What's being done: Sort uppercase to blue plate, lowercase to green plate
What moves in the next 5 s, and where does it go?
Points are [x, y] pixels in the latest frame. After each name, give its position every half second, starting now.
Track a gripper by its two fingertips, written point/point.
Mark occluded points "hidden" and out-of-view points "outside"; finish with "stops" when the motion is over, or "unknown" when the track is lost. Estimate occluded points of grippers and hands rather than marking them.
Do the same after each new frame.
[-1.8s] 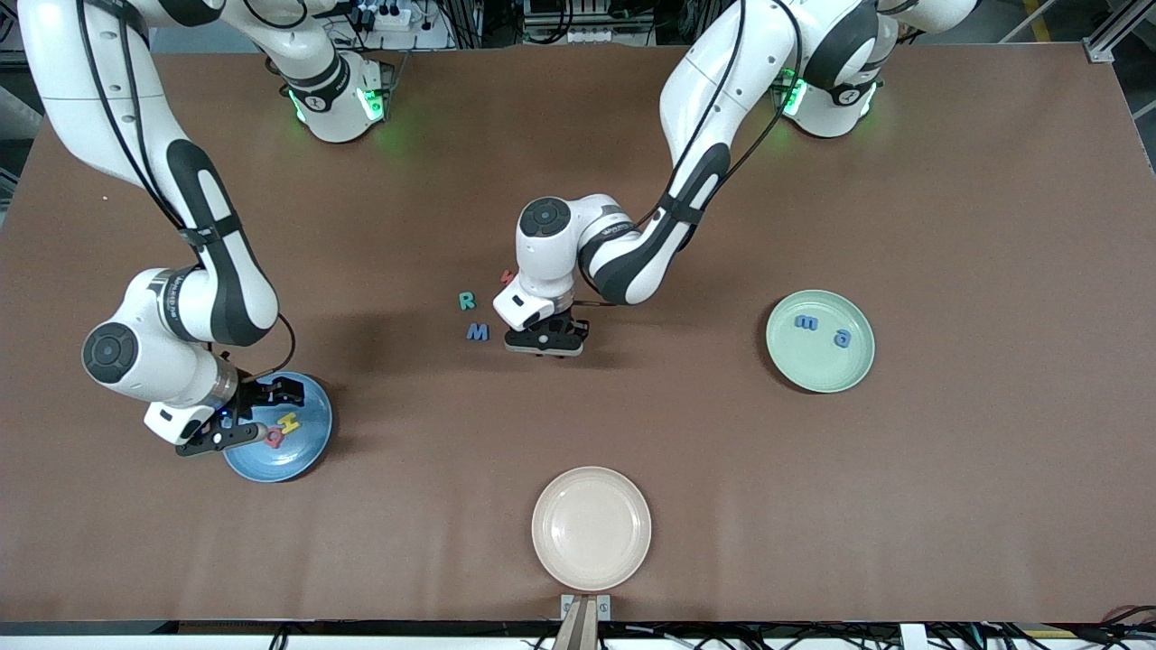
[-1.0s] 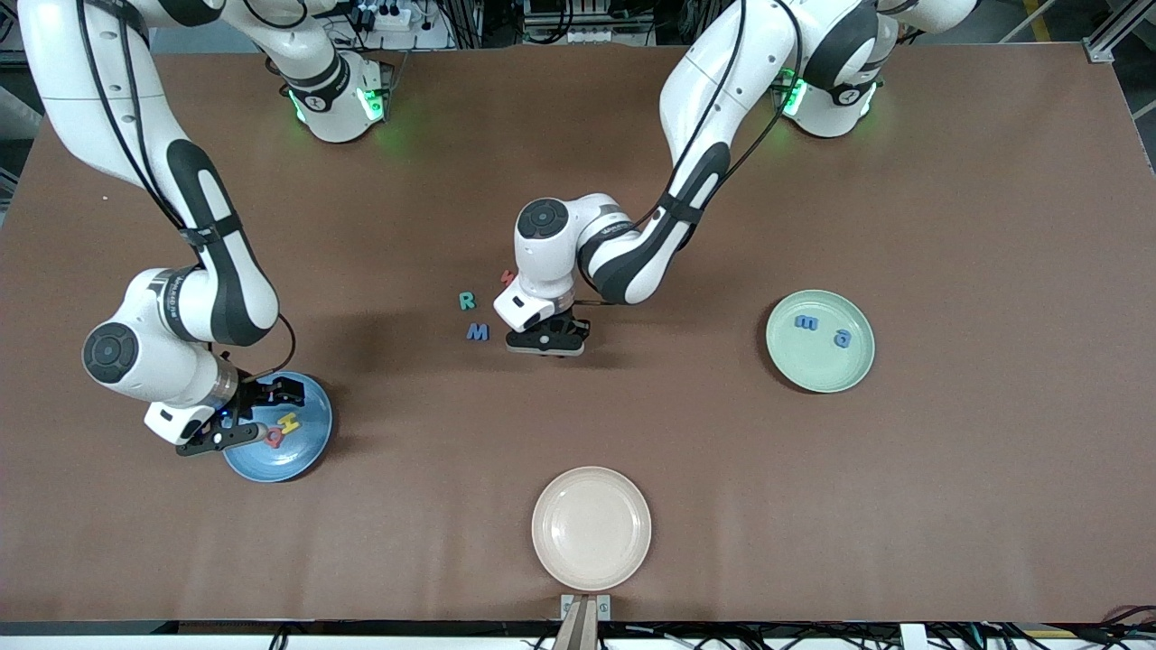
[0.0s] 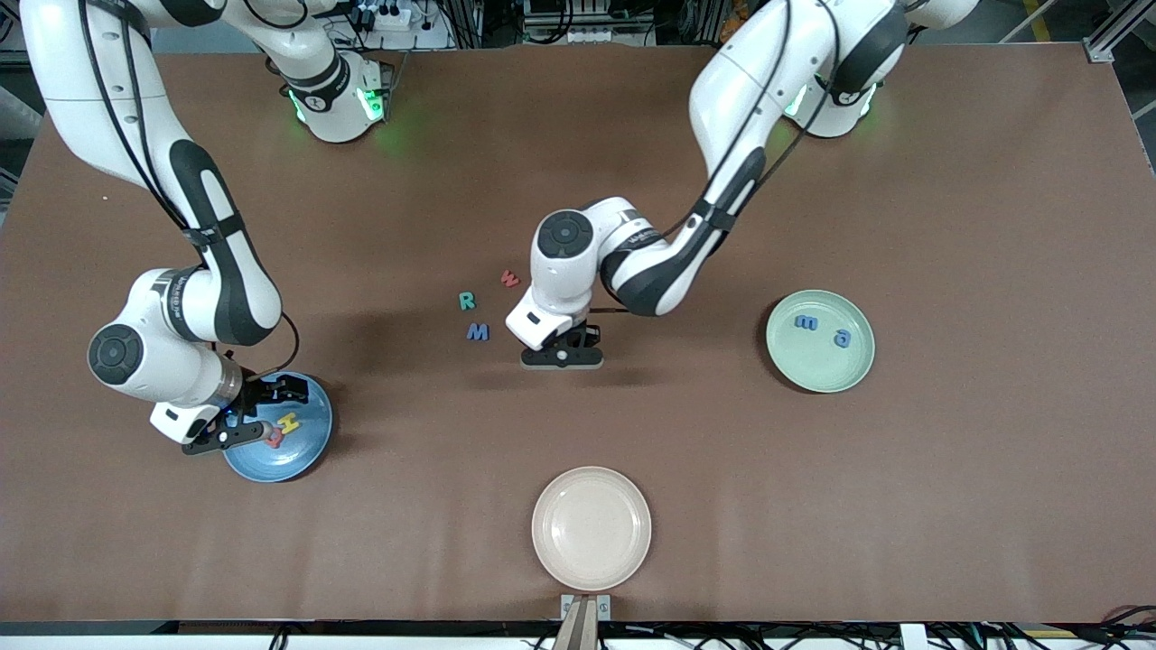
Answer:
robot's left gripper: [550, 358]/[564, 357] [604, 364]/[619, 363] [693, 343]/[707, 343] [771, 318]/[786, 319] [826, 328]/[841, 329] [820, 339]/[833, 340] [824, 348]/[837, 349] [802, 352]/[815, 354] [808, 362]/[835, 365] [809, 366]/[852, 369] [817, 357]/[863, 353]
robot's right gripper: [256, 406]/[303, 394] [279, 399]/[326, 392] [337, 382]/[383, 380] [404, 339]/[449, 334] [444, 302]/[488, 295] [438, 302]/[481, 294] [441, 298]/[484, 290] [446, 299]/[478, 293] [456, 297]/[469, 294] [462, 293]/[475, 291] [497, 273]/[511, 271]

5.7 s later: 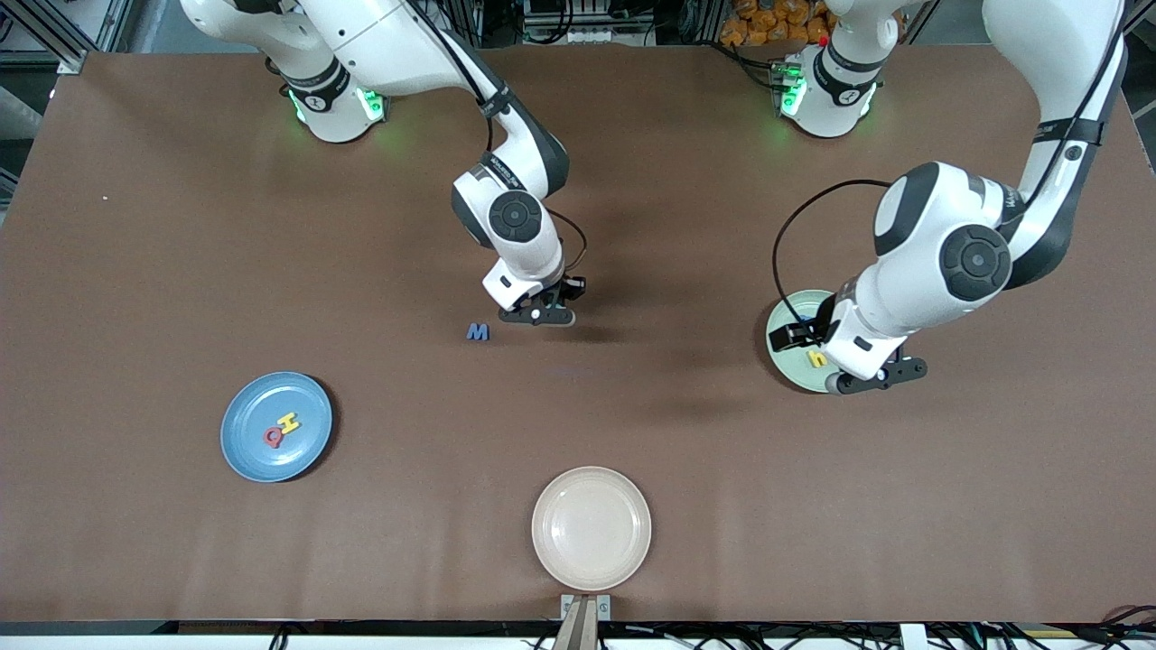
green letter R: hidden hidden [452, 376] hidden [261, 415] stops
robot's left gripper: [778, 347]/[824, 337] [733, 336]/[779, 324] [644, 309]/[690, 301] [588, 326]/[633, 316] [558, 307]/[600, 297] [521, 287]/[562, 278] [510, 286]/[547, 277] [505, 278]/[540, 269] stops
robot's right gripper: [547, 297]/[561, 298] [501, 344]/[515, 345] [391, 386]/[407, 386] [284, 407]/[300, 403] [242, 410]/[257, 404] [220, 417]/[267, 400] stops

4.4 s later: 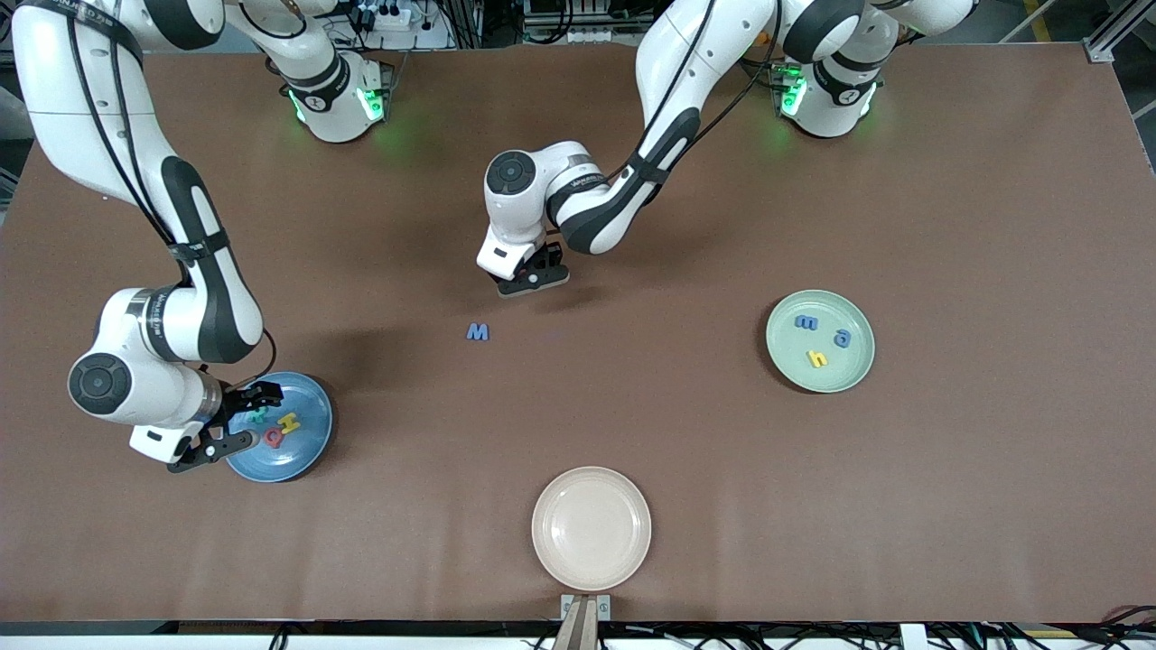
robot's left gripper: [511, 284]/[538, 276] [510, 279]/[534, 273] [517, 278]/[532, 274] [519, 286]/[531, 283] [521, 297]/[534, 294] [570, 307]/[585, 304] [675, 300]/[691, 298] [783, 289]/[799, 289] [835, 310]/[850, 310] stops
robot's right gripper: [227, 415]/[275, 397] [227, 415]/[275, 397] [227, 415]/[275, 397] [230, 415]/[278, 397] [284, 407]/[332, 396] [386, 372]/[432, 370] [424, 336]/[469, 341] [457, 314]/[501, 320] [456, 318]/[499, 324] stops

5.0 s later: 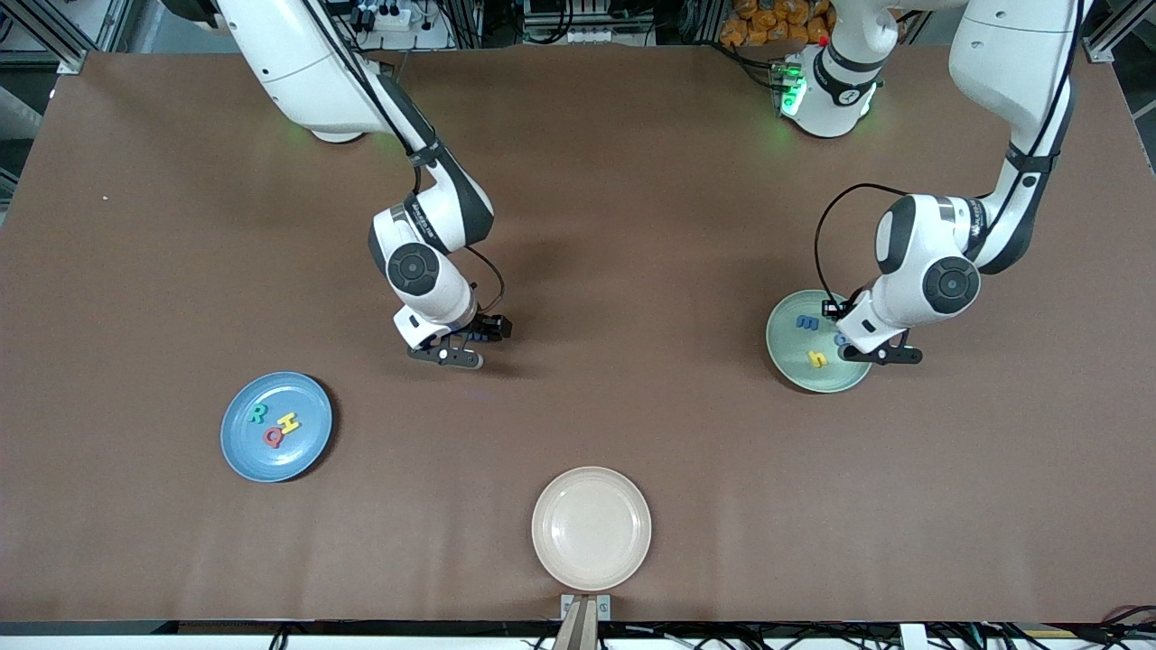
robot's left gripper: [834, 317]/[847, 317] [828, 326]/[842, 326] [821, 325]/[834, 325] [815, 324]/[836, 325] [819, 332]/[857, 332] [870, 321]/[916, 318] [917, 313]/[982, 311] [939, 310]/[1008, 309] [941, 304]/[1012, 304] stops
robot's right gripper: [455, 325]/[498, 332] [467, 328]/[493, 332] [469, 331]/[489, 334] [456, 341]/[476, 345] [456, 341]/[476, 345] [456, 341]/[476, 345] [453, 343]/[473, 347] [452, 345]/[472, 348] [452, 345]/[472, 348] [449, 348]/[469, 350] [427, 369]/[447, 363]

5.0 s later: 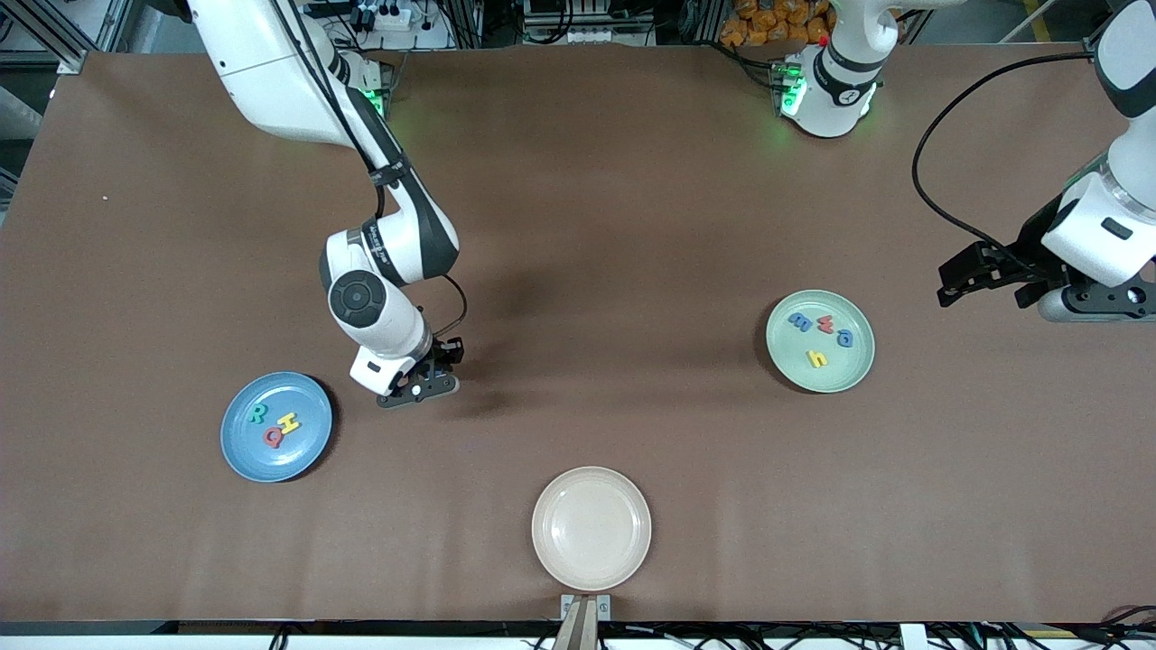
robot's left gripper: [944, 302]/[1015, 301] [945, 301]/[1017, 300] [948, 298]/[1020, 297] [950, 295]/[1021, 294] [953, 293]/[1025, 292] [957, 287]/[1030, 286] [963, 285]/[1035, 283] [966, 286]/[1038, 283] [970, 286]/[1042, 283] [971, 286]/[1043, 283] [983, 283]/[1057, 280]
robot's right gripper: [426, 369]/[447, 364] [405, 382]/[426, 377] [291, 417]/[315, 413] [258, 421]/[299, 415] [233, 418]/[287, 412] [229, 377]/[282, 371] [217, 324]/[274, 316] [120, 296]/[189, 291] [37, 241]/[119, 235] [24, 234]/[107, 228] [25, 234]/[108, 228]

